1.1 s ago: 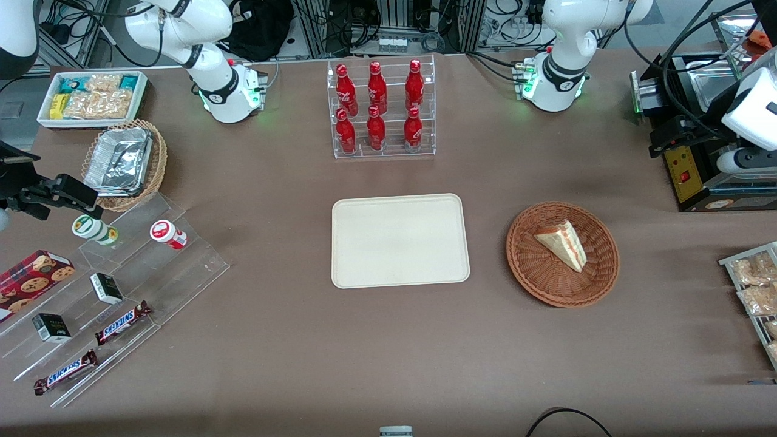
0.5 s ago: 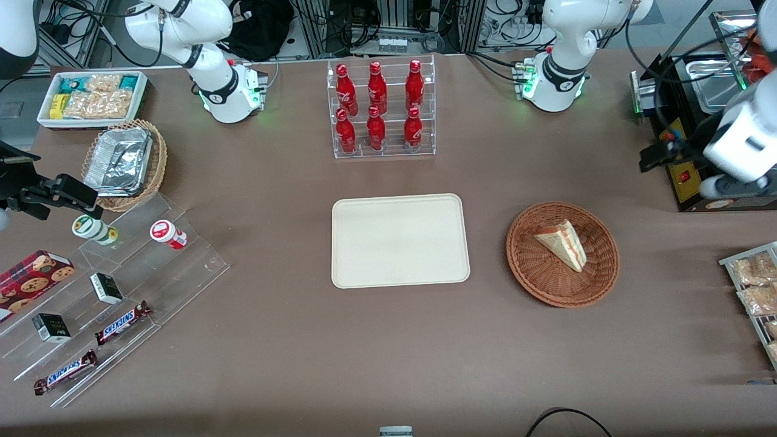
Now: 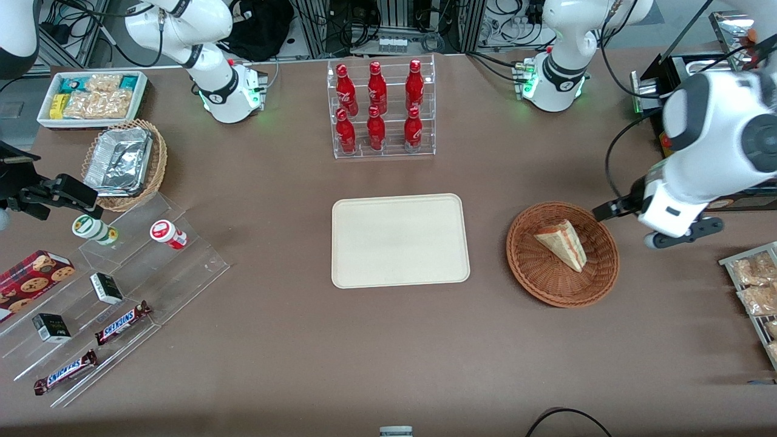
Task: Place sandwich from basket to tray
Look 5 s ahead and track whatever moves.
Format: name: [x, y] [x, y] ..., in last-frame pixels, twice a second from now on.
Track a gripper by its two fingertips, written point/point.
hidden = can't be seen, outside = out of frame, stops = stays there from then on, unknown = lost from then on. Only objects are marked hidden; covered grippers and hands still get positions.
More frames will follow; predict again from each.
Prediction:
triangular sandwich: [562, 244] [562, 244] [562, 244] [562, 244] [564, 244] [568, 245] [556, 243] [475, 240] [424, 238] [398, 236] [396, 236]
gripper: [598, 218]/[635, 206] [571, 237]/[594, 212] [556, 238]/[578, 214] [554, 240]/[574, 216] [549, 246]/[567, 225] [562, 239]/[568, 231] [554, 232]/[562, 226] [463, 215]/[469, 212] [416, 218]/[422, 217] [399, 217]/[404, 217] [396, 222]/[401, 221]

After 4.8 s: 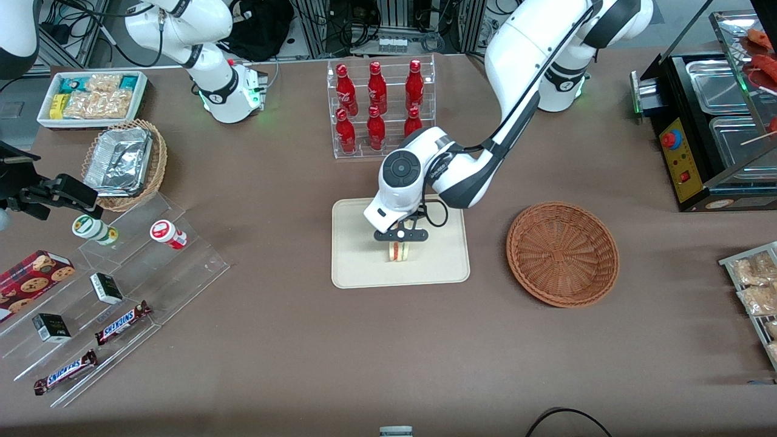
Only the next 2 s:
gripper: [398, 221]/[403, 221] [389, 221]/[403, 221] [386, 214]/[420, 212] [471, 200]/[512, 187] [576, 178]/[624, 167]

